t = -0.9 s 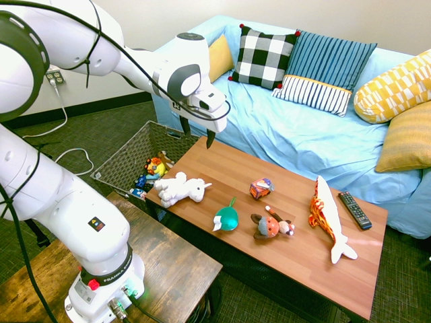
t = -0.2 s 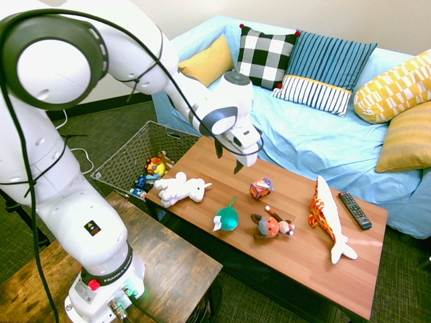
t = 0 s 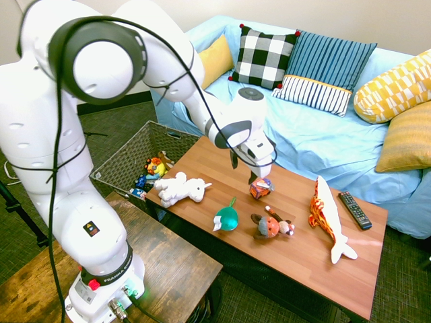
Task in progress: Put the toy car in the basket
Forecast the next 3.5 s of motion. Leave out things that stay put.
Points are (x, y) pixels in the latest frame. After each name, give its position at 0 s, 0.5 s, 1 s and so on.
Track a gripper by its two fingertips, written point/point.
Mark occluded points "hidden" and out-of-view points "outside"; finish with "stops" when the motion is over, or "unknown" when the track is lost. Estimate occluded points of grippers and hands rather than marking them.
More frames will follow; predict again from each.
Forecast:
orange toy car: (261, 188) (261, 188) (257, 185) (258, 187) (257, 183) (220, 126) (136, 105) (141, 138)
robot gripper: (234, 169)/(249, 184) (253, 177)/(267, 192) (252, 177)/(265, 191) (255, 180)/(265, 191) (258, 176)/(264, 185) (220, 118)/(228, 124) (133, 98)/(143, 102) (138, 132)/(148, 136)

